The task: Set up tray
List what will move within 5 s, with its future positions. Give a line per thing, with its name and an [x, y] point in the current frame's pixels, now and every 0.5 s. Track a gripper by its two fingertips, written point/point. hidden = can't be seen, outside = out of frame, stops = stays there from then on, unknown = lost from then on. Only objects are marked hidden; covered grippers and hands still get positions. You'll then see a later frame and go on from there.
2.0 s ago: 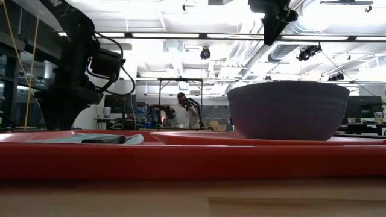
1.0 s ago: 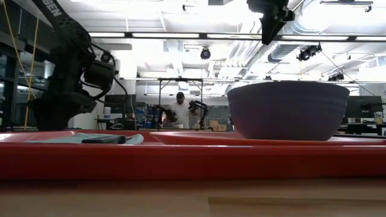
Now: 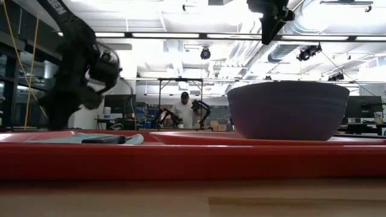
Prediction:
white-handled fork: hidden [96, 91] [88, 35] [89, 37] [90, 38] [90, 40] [94, 68] [98, 85] [102, 99] [99, 90] [99, 73]
robot's left gripper: [57, 134]/[58, 134] [83, 91]/[84, 90] [75, 36]/[76, 33] [86, 36]/[87, 34] [70, 48]/[72, 45] [78, 46]/[81, 44] [82, 78]/[85, 77] [58, 102]/[61, 102] [84, 113]/[88, 112] [110, 91]/[113, 90] [79, 88]/[82, 88]
robot's right gripper: [264, 44]/[266, 44] [264, 43]/[266, 43] [269, 36]/[271, 37] [271, 32]/[272, 33] [269, 32]/[271, 32] [267, 31]/[268, 31] [270, 30]/[271, 31] [275, 23]/[276, 24] [278, 20]/[279, 21] [293, 14]/[294, 15] [302, 1]/[303, 3]

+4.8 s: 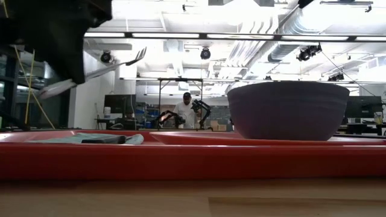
white-handled fork: [93, 75] [107, 71] [104, 94] [102, 112] [101, 126] [100, 127] [112, 127] [103, 128] [93, 132] [91, 138] [92, 138]
robot's left gripper: [79, 85]/[82, 84] [95, 79]/[98, 78] [91, 106]/[94, 107] [91, 117]/[95, 118] [83, 140]/[87, 140] [75, 130]/[78, 131] [100, 134]/[104, 135] [94, 134]/[98, 134] [76, 132]/[79, 133] [74, 132]/[94, 135] [102, 112]/[121, 115]
robot's right gripper: [299, 5]/[300, 7] outside outside outside outside outside stops

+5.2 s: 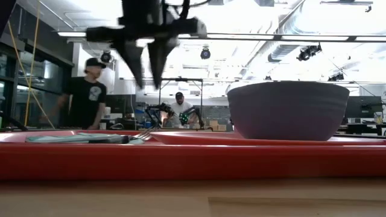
robot's left gripper: [139, 90]/[155, 90] [133, 29]/[144, 28] [111, 2]/outside [91, 11]/[95, 8] [84, 11]/[86, 8] [84, 10]/[86, 8] [90, 4]/outside [89, 2]/outside stops
robot's right gripper: outside outside outside [198, 20]/[198, 20] [180, 73]/[180, 73] [168, 107]/[168, 107] [165, 116]/[165, 116] [165, 127]/[165, 127] [164, 134]/[164, 134] [166, 138]/[166, 138] [155, 139]/[155, 139]

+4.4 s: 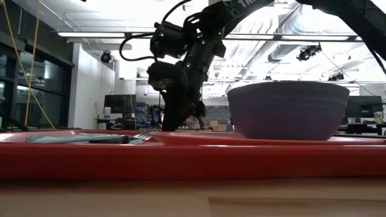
white-handled fork: [92, 138] [89, 138] [86, 138] stops
robot's right gripper: [164, 135]/[164, 135] [160, 141]/[160, 141] [142, 131]/[142, 131] [121, 111]/[121, 111] [109, 104]/[109, 104] [89, 83]/[89, 83] [77, 30]/[77, 30] [87, 37]/[87, 37] [162, 85]/[162, 85] [172, 90]/[174, 92] [172, 120]/[179, 124]

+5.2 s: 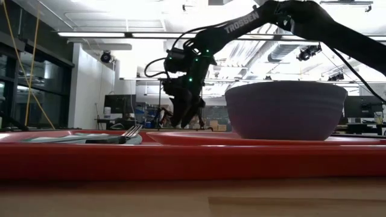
dark-handled spoon: hidden hidden hidden hidden hidden hidden [183, 119] [183, 89] [184, 56] [183, 32] [182, 7]
robot's left gripper: outside outside outside outside outside outside outside outside outside [130, 15]/[139, 12] outside
robot's right gripper: [175, 126]/[182, 126] [180, 128]/[187, 129] [200, 136]/[205, 135] [208, 138]/[214, 137] [211, 145]/[216, 143] [212, 148]/[214, 148] [211, 138]/[212, 138] [203, 86]/[204, 86] [201, 71]/[203, 71] [186, 42]/[188, 43] [198, 26]/[199, 27]

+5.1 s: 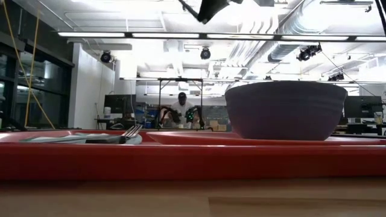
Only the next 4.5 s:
robot's right gripper: [201, 23]/[203, 23] [207, 11]/[209, 11] [214, 6]/[215, 7] [213, 2]/[215, 3] [220, 9]/[221, 9] [223, 5]/[224, 5] [220, 4]/[221, 4] [219, 2]/[220, 2] outside outside

